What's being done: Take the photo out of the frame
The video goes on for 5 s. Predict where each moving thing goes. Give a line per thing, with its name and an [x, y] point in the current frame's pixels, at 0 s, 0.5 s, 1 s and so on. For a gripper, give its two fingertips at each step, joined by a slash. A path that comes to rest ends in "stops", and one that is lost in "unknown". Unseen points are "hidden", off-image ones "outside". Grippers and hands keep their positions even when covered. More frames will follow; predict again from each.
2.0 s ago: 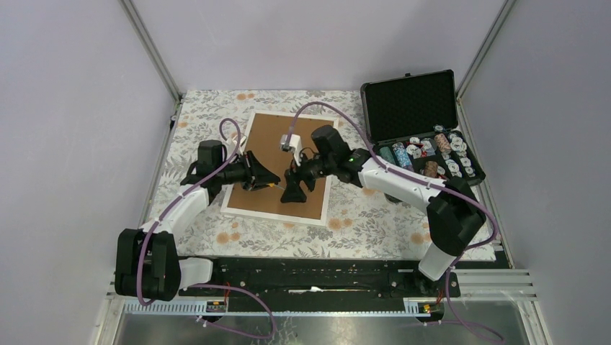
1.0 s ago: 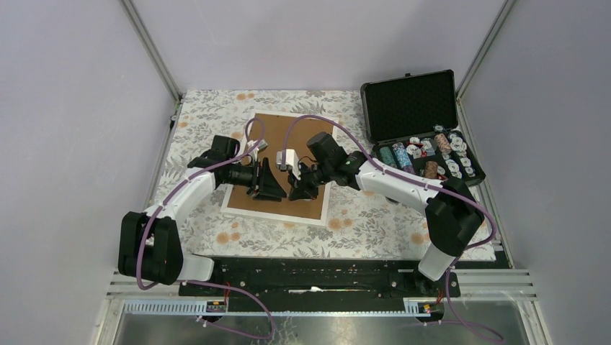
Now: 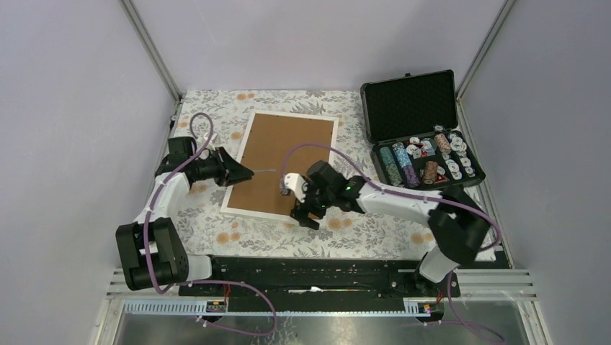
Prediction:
orange-handled screwdriver: [254, 172] [225, 161] [222, 162] [251, 182] [276, 198] [285, 196] [291, 196] stops
robot's left gripper: [252, 175]/[253, 173] [224, 163]/[225, 161] [223, 165]/[224, 163] [259, 184]/[261, 184] [278, 197]/[279, 198] [286, 197]/[287, 198] stops
robot's right gripper: [301, 224]/[305, 202] [281, 218]/[284, 205] [272, 218]/[278, 197] [319, 202]/[330, 186] [328, 214]/[339, 204] [325, 211]/[329, 205] [322, 208]/[326, 205] stops

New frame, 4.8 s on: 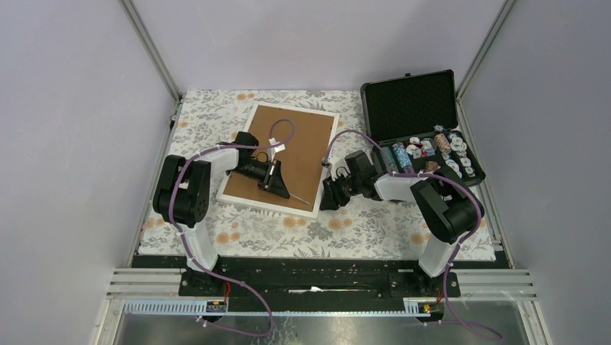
orange-handled screwdriver: [291, 195] [292, 197] [292, 197] [293, 197] [297, 196] [308, 195] [294, 197] [289, 177] [294, 177] [297, 181] [299, 184]
robot's left gripper: [289, 197]/[290, 197] [289, 199]/[291, 199] [291, 200]/[292, 200] [293, 200]/[295, 200] [299, 197]/[302, 197] [322, 194]/[325, 195] [305, 188]/[307, 188] [295, 162]/[297, 162] [295, 161]/[299, 160] [291, 179]/[297, 177] [294, 184]/[299, 182]
robot's right gripper: [320, 208]/[324, 204] [320, 208]/[324, 204] [319, 208]/[323, 204] [317, 208]/[322, 205] [316, 208]/[320, 206] [310, 211]/[315, 210] [310, 206]/[319, 202] [302, 189]/[311, 179] [294, 186]/[294, 186] [308, 194]/[308, 194] [307, 197]/[307, 197]

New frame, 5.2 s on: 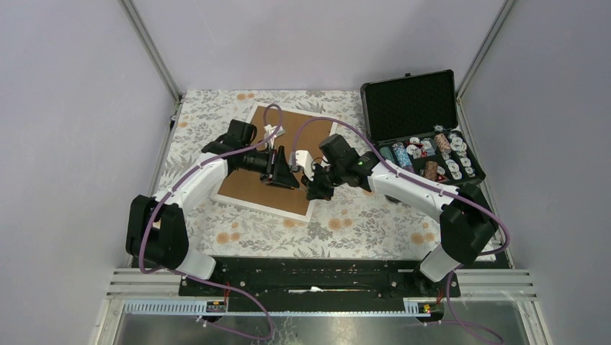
white picture frame with brown backing: [278, 160] [278, 160] [278, 160] [278, 160] [278, 160] [277, 162] [274, 168] [269, 177] [267, 184] [266, 190] [267, 192]
orange-handled screwdriver: [300, 186] [300, 187] [298, 186] [287, 180] [276, 172] [275, 171] [280, 176] [285, 177] [287, 178] stops
robot's left gripper: [296, 187]/[300, 185] [296, 190]/[299, 188] [298, 188]/[299, 188] [282, 180]/[284, 179] [272, 170]/[274, 170] [269, 167]/[271, 167] [277, 173]/[279, 173] [285, 175]/[287, 175] [281, 175]/[282, 176] [285, 175]/[286, 177] [290, 178]/[291, 179]
robot's right gripper: [307, 197]/[307, 197] [307, 197]/[307, 197] [306, 199]/[306, 197] [322, 169]/[337, 161] [322, 146]/[338, 146] [324, 150]/[329, 150] [322, 160]/[327, 161] [317, 161]/[322, 161] [314, 164]/[318, 164] [312, 171]/[316, 170] [312, 171]/[316, 171]

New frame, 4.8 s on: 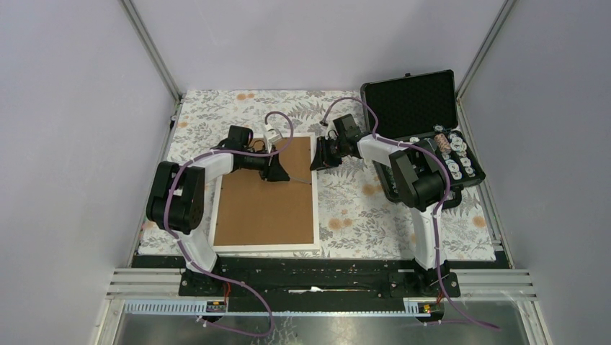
orange-handled screwdriver: [290, 180] [291, 181] [292, 181] [295, 185] [299, 190] [298, 187] [297, 184] [298, 183] [306, 174] [315, 165] [309, 165]
robot's left gripper: [289, 177]/[290, 178] [290, 178]/[291, 180] [292, 179]/[293, 180] [302, 175]/[304, 178] [298, 186]/[300, 188] [293, 183]/[295, 184] [295, 181]/[296, 183] [297, 181]/[299, 183] [300, 178]/[301, 180] [325, 169]/[327, 171] [313, 171]/[315, 173]
robot's right gripper: [312, 171]/[316, 171] [312, 171]/[316, 172] [313, 171]/[317, 172] [316, 170]/[320, 170] [316, 178]/[329, 179] [320, 185]/[329, 188] [321, 186]/[326, 188] [324, 186]/[324, 186] [324, 186]/[324, 186] [314, 194]/[314, 194] [313, 192]/[316, 193]

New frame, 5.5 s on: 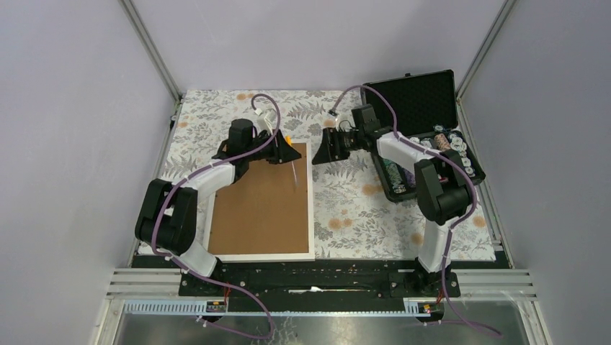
orange-handled screwdriver: [292, 160] [290, 151] [287, 147] [293, 158] [300, 168] [304, 177] [303, 180] [303, 180] [300, 177] [297, 174] [293, 175]
robot's left gripper: [299, 155]/[301, 155] [303, 141]/[305, 140] [292, 136]/[294, 135] [294, 134]/[296, 133] [289, 146]/[294, 147] [288, 160]/[289, 168] [296, 171]/[296, 177] [295, 178]/[295, 182] [294, 177]/[293, 186] [289, 173]/[292, 173] [292, 172]/[295, 169]
robot's right gripper: [312, 163]/[321, 162] [294, 167]/[300, 164] [302, 150]/[314, 145] [288, 151]/[288, 151] [299, 170]/[299, 170] [306, 183]/[306, 183] [305, 187]/[305, 187] [304, 188]/[304, 188] [302, 189]/[302, 189] [300, 181]/[300, 181] [299, 180]/[299, 180]

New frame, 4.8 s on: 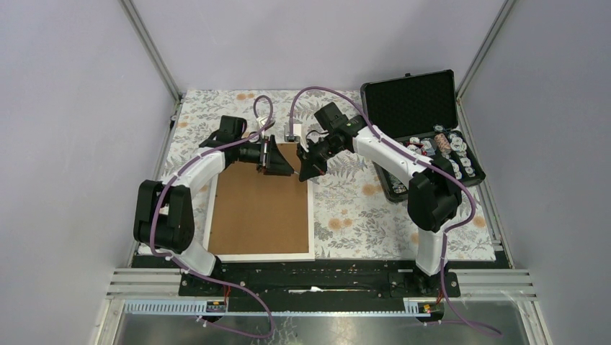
orange-handled screwdriver: [295, 172] [290, 179] [285, 185] [282, 186] [281, 186] [284, 187] [286, 189] [291, 184] [297, 180] [304, 175] [275, 187]
robot's left gripper: [292, 173]/[294, 170] [293, 173]/[294, 172] [282, 183]/[283, 182] [281, 183]/[282, 182] [278, 183]/[280, 182] [281, 188]/[282, 187] [284, 187]/[285, 186] [290, 177]/[292, 176] [297, 173]/[300, 173] [310, 171]/[314, 173] [299, 169]/[301, 169]
robot's right gripper: [300, 179]/[300, 179] [300, 181]/[300, 181] [309, 172]/[316, 161] [318, 180]/[326, 181] [316, 182]/[321, 184] [310, 191]/[315, 193] [311, 192]/[314, 193] [311, 192]/[313, 193] [310, 192]/[313, 193] [310, 192]/[312, 193] [317, 176]/[322, 178]

